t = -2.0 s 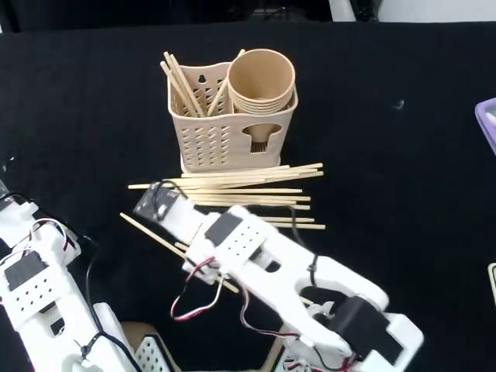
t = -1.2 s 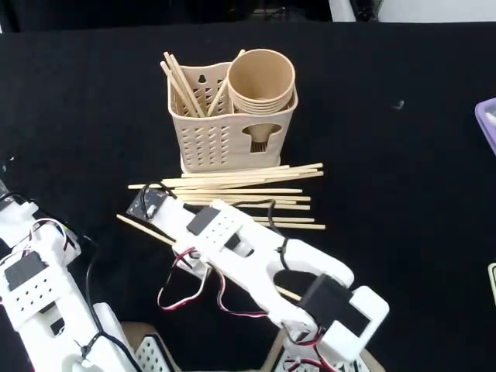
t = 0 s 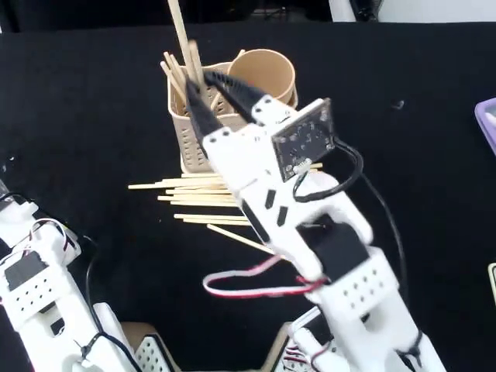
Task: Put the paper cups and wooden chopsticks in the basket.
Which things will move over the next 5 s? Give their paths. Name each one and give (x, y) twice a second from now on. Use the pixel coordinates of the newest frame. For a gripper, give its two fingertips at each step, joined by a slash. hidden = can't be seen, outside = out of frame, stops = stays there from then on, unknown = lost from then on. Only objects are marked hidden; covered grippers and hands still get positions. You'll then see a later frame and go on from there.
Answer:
wooden chopstick: (188, 62) (172, 35) (176, 53) (184, 74) (191, 91) stops
wooden chopstick: (205, 105) (177, 58) (195, 91) (196, 93) stops
left gripper: (60, 245)/(68, 240) (60, 245)/(68, 240) (60, 245)/(68, 240) (64, 242)/(72, 238) (74, 237)/(82, 233) (94, 231)/(102, 229) (111, 209)/(119, 207) (135, 187)/(145, 187) (152, 177)/(161, 178) (161, 173)/(169, 174) (166, 175)/(174, 177)
right gripper: (189, 79)/(205, 74) (157, 29)/(174, 21) (180, 77)/(192, 71) (229, 108)/(248, 98) (285, 152)/(307, 142) (326, 208)/(341, 206) (329, 233)/(342, 233) (327, 243)/(339, 243) stops

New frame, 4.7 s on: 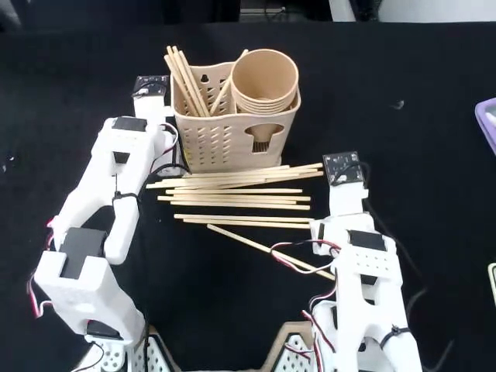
wooden chopstick: (274, 253) (274, 253) (274, 253) (274, 258) (274, 260) (274, 260) (274, 260) (274, 260) (277, 260) (278, 260) (287, 264)
wooden chopstick: (254, 224) (254, 224) (254, 224) (254, 229) (255, 232) (255, 232) (255, 232) (255, 232) (257, 232) (257, 232) (260, 236)
wooden chopstick: (244, 218) (244, 218) (244, 218) (244, 225) (245, 228) stops
pile of wooden chopsticks: (235, 187) (236, 188) (236, 188) (239, 203) stops
left gripper: (165, 172)/(173, 174) (167, 177)/(175, 179) (169, 182)/(177, 184) (177, 218)/(184, 219) (166, 202)/(176, 203) (175, 222)/(188, 226) (196, 238)/(214, 250) (200, 239)/(222, 253) (205, 240)/(219, 250) (205, 240)/(219, 250) (211, 251)/(223, 263)
right gripper: (327, 243)/(339, 243) (327, 243)/(339, 243) (327, 243)/(339, 243) (334, 243)/(346, 244) (339, 243)/(351, 244) (339, 243)/(351, 244) (339, 243)/(351, 244) (339, 243)/(351, 244) (339, 243)/(351, 244) (367, 239)/(379, 242) (367, 249)/(379, 252)

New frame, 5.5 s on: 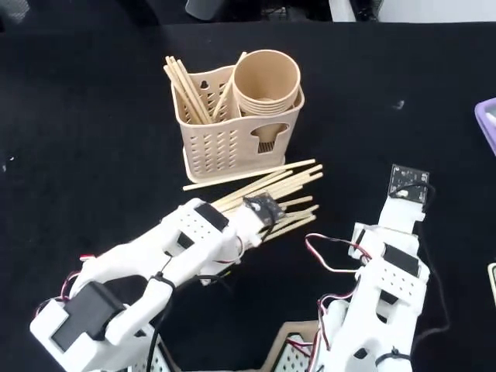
wooden chopstick: (252, 245) (250, 257) stops
wooden chopstick: (251, 235) (240, 253) (243, 250) (242, 243) (239, 226) (237, 203) (236, 169) (223, 116) (179, 71) (190, 59) (205, 87)
wooden chopstick: (244, 234) (221, 252) (219, 255) (220, 249) (222, 231) (225, 210) (224, 183) (209, 147) (180, 149) (175, 149) (176, 149)
left gripper: (201, 262)/(211, 274) (194, 262)/(209, 277) (207, 250)/(225, 267) (215, 245)/(227, 258) (215, 236)/(222, 244) (211, 221)/(218, 227) (205, 196)/(213, 202) (199, 145)/(210, 148) (172, 72)/(183, 71) (186, 50)/(197, 49) (199, 66)/(223, 66)

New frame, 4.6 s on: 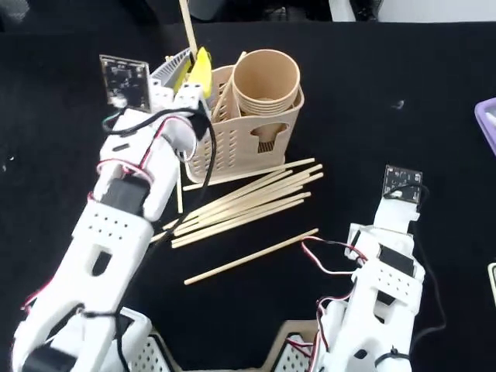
wooden chopstick: (195, 58) (208, 95) (203, 96) stops
wooden chopstick: (176, 149) (176, 149) (176, 149) (176, 149) (176, 149) (175, 161) (157, 168) (145, 175) (146, 187) (141, 191) (128, 183)
left gripper: (191, 49)/(202, 48) (201, 70)/(229, 71) (167, 133)/(189, 135) (158, 172)/(180, 175) (166, 195)/(190, 198) (168, 196)/(182, 199) (148, 200)/(158, 202) (131, 204)/(143, 206) (127, 205)/(146, 208) (122, 202)/(142, 206) (119, 194)/(127, 196)

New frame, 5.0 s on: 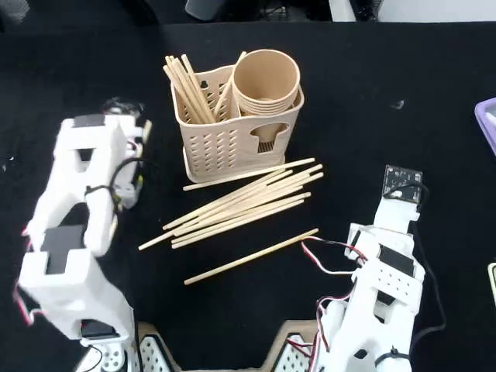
wooden chopstick: (128, 183) (53, 95) (142, 63) (196, 72) (209, 94) (204, 95) stops
left gripper: (119, 194)/(127, 196) (57, 116)/(67, 114) (138, 57)/(151, 54) (182, 54)/(200, 53) (176, 104)/(198, 105) (138, 176)/(153, 176) (126, 221)/(137, 220) (126, 224)/(137, 224) stops
right gripper: (363, 250)/(375, 253) (363, 250)/(375, 253) (363, 250)/(375, 253) (363, 250)/(375, 253) (363, 250)/(375, 253) (363, 250)/(375, 253) (367, 241)/(380, 244) (368, 223)/(381, 223) (342, 231)/(354, 227) (305, 254)/(313, 244) (268, 277)/(273, 262)

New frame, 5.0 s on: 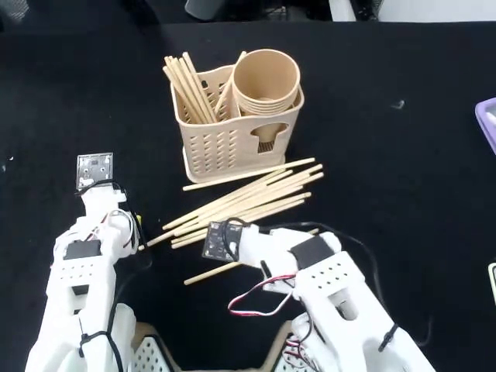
wooden chopstick: (251, 257) (251, 257) (251, 257) (251, 257) (252, 231) (253, 220) (253, 220) (250, 228) (248, 218) (226, 159) (204, 100)
right gripper: (268, 277)/(273, 262) (268, 275)/(273, 254) (266, 270)/(272, 247) (262, 262)/(268, 240) (262, 240)/(267, 227) (260, 231)/(266, 216) (260, 231)/(266, 217) (260, 236)/(264, 228) (258, 227)/(263, 219) (232, 167)/(239, 160) (205, 108)/(215, 100)

